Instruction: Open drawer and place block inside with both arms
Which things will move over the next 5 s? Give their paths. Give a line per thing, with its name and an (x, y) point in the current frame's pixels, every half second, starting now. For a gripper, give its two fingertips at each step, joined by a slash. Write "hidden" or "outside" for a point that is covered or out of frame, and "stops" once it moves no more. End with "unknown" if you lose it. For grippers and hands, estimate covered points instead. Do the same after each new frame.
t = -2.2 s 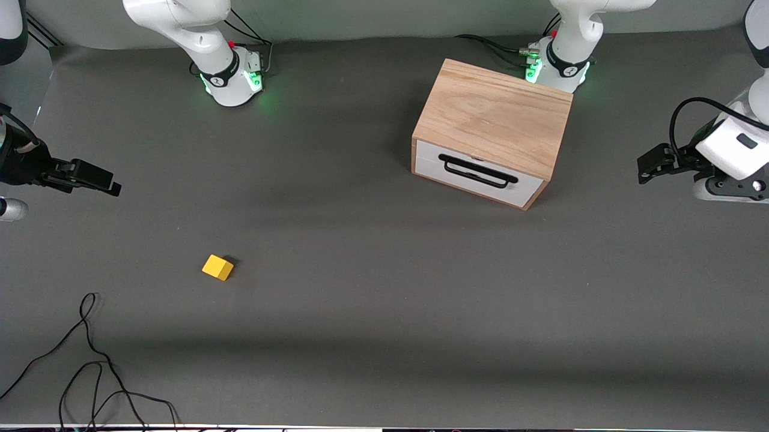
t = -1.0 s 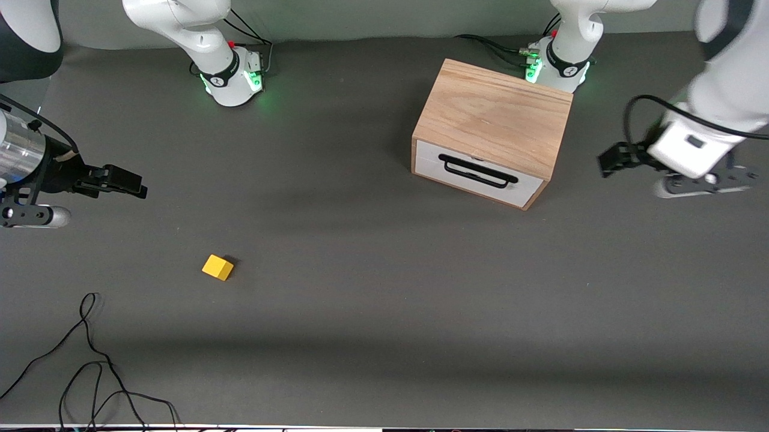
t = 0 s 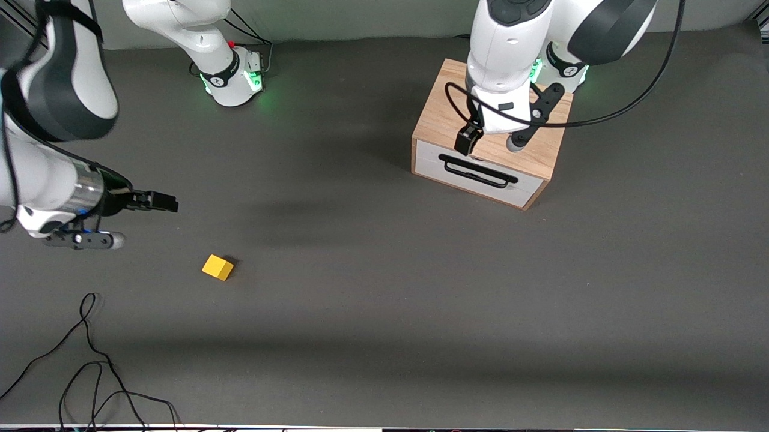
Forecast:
yellow block: (217, 268) (217, 268) (217, 268) (217, 268) (218, 268) (218, 268) (221, 270) (227, 270) (236, 258) (243, 244) (248, 233)
white-fronted wooden drawer with black handle: (482, 161) (482, 161) (482, 161) (482, 161) (482, 161) (482, 162) (480, 167) (475, 178) (472, 186) (470, 190) (469, 194)
robot's left gripper: (468, 150)/(493, 116) (469, 179)/(489, 144) (468, 204)/(484, 171) (467, 204)/(482, 172) (464, 203)/(479, 172) (462, 207)/(477, 176) (460, 213)/(475, 182) (454, 232)/(469, 202) (447, 245)/(462, 214) (444, 253)/(459, 223) (442, 263)/(456, 232)
robot's right gripper: (136, 206)/(175, 208) (158, 228)/(193, 231) (180, 250)/(212, 253) (188, 264)/(219, 268) (197, 261)/(224, 272) (206, 265)/(222, 272) (208, 267)/(224, 274) (214, 271)/(233, 277) (224, 261)/(245, 264) (230, 238)/(253, 240) (237, 232)/(260, 234)

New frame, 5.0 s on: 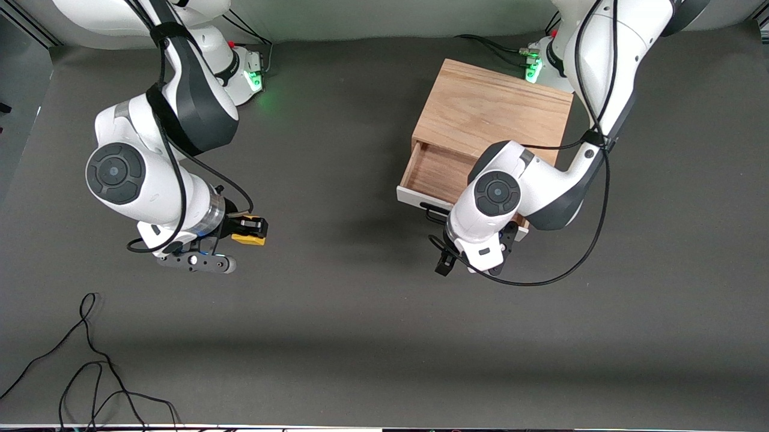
yellow block: (249, 232) (269, 223) (326, 204) (393, 192) (431, 175) (441, 170) (441, 177) (442, 179) stops
robot's left gripper: (442, 265)/(456, 233) (469, 277)/(485, 245) (582, 234)/(615, 207) (636, 199)/(682, 187) (641, 182)/(691, 180) (642, 182)/(691, 180) (649, 179)/(701, 180) (637, 181)/(688, 183) stops
robot's right gripper: (237, 231)/(260, 234) (256, 223)/(279, 227) (310, 200)/(333, 207) (382, 190)/(403, 198) (426, 169)/(447, 174) (429, 172)/(450, 177) (431, 178)/(450, 183) (431, 180)/(451, 185) (433, 179)/(455, 185) (432, 170)/(464, 177) (372, 151)/(412, 166)

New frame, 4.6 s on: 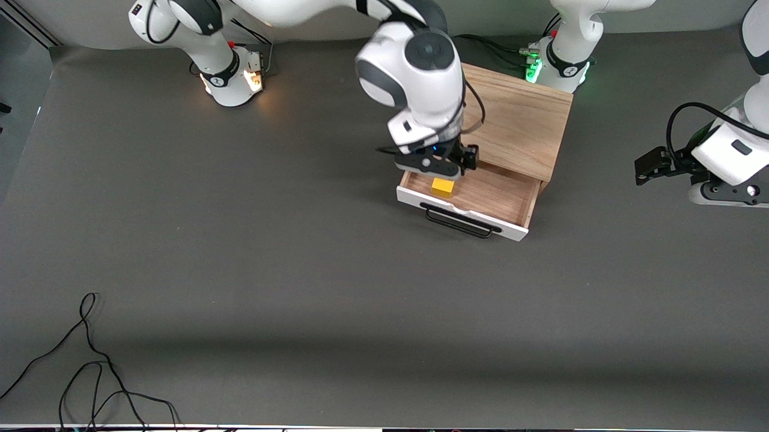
robot's right gripper: (428, 164)/(462, 172) (345, 149)/(385, 166) (186, 162)/(235, 176) (97, 190)/(146, 199) (58, 211)/(106, 218) (7, 215)/(56, 218) (2, 214)/(44, 214) (32, 189)/(75, 185) (47, 185)/(90, 181) (43, 181)/(91, 179) (67, 178)/(110, 178)

